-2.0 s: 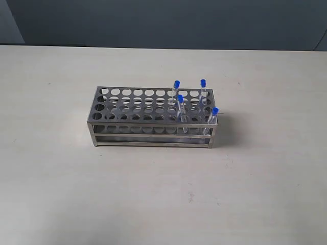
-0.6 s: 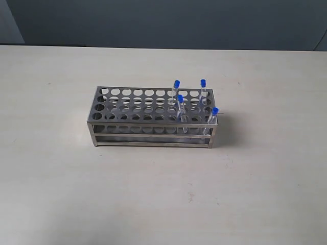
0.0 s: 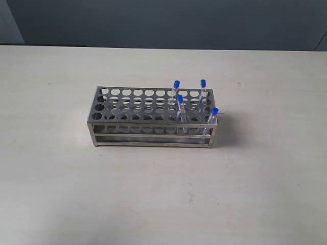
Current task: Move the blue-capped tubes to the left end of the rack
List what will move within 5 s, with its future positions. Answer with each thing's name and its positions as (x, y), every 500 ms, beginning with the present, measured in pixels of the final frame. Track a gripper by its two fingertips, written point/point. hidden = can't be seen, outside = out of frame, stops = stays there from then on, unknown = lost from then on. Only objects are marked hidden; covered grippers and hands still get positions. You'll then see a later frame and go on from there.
blue-capped clear tube: (208, 125) (208, 125) (208, 125) (208, 125) (208, 123) (208, 123) (208, 124) (208, 124) (208, 124) (208, 124) (206, 106)
robot's right gripper: outside (253, 87)/(265, 84) (200, 103)/(211, 99) (205, 108)/(215, 103) (201, 110)/(210, 106) (193, 113)/(214, 104) (197, 114)/(219, 104) (204, 113)/(220, 106) (205, 111)/(218, 106) (200, 120)/(216, 113) (205, 119)/(212, 117)

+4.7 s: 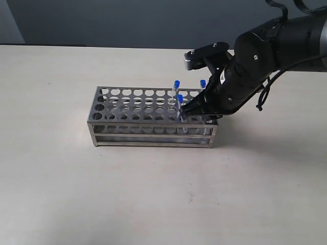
blue-capped clear tube: (208, 124) (205, 94) (203, 63) (148, 59) (111, 70) (104, 82) (103, 92) (104, 100) (104, 98) stops
robot's right gripper: (203, 118)/(212, 115) (208, 101)/(215, 99) (200, 53)/(207, 51) (137, 56)/(143, 52) (95, 61)/(101, 57) (95, 70)/(100, 66) (93, 83)/(98, 80) (91, 96)/(99, 90) (78, 91)/(98, 81) (90, 67)/(111, 56) (132, 55)/(154, 44)

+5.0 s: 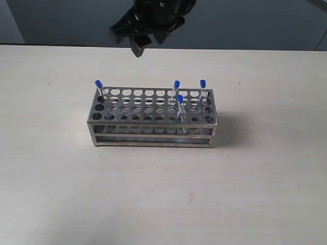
blue-capped clear tube: (183, 114) (183, 114) (183, 114) (171, 95) (134, 67) (120, 82) (106, 97) (102, 105) stops
robot's right gripper: (132, 55)/(154, 44) (161, 100)/(181, 87) (175, 108)/(180, 104) (174, 81)/(180, 78) (130, 58)/(136, 54) (92, 65)/(98, 61) (94, 86)/(100, 82) (92, 102)/(97, 98) (81, 107)/(100, 97) (124, 68)/(142, 52) (166, 70)/(185, 61)

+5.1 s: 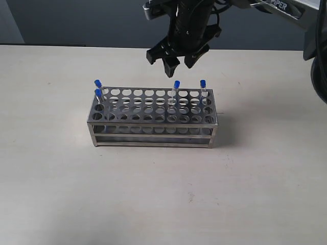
blue-capped clear tube: (173, 97) (173, 96) (168, 95) (141, 92) (113, 88) (106, 94) (103, 102) (100, 107) (99, 110) stops
robot's right gripper: (166, 76)/(185, 68) (165, 92)/(181, 85) (169, 85)/(175, 83) (168, 50)/(175, 48) (108, 72)/(114, 68) (89, 77)/(95, 73) (94, 91)/(100, 86) (84, 99)/(90, 95) (76, 104)/(94, 93) (105, 68)/(118, 58) (179, 75)/(192, 68)

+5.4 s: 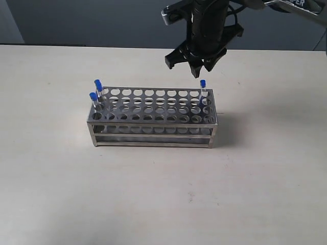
blue-capped clear tube: (203, 97) (203, 97) (203, 97) (202, 97) (202, 95) (197, 74) (129, 69) (97, 89) (97, 101) (99, 111) (97, 113)
robot's right gripper: (190, 78)/(203, 71) (194, 85)/(207, 80) (193, 87)/(206, 82) (192, 91)/(205, 86) (196, 90)/(201, 88) (196, 58)/(202, 56) (124, 49)/(130, 46) (87, 74)/(93, 71) (88, 84)/(94, 81) (94, 101)/(99, 97) (84, 104)/(90, 101)

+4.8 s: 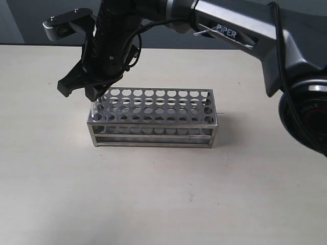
blue-capped clear tube: (96, 111) (98, 115) (100, 120) stops
robot's right gripper: (86, 100)/(91, 97) (86, 111)/(92, 107) (80, 122)/(102, 109) (80, 111)/(103, 98) (74, 71)/(101, 58) (100, 20)/(130, 5) outside outside outside outside outside

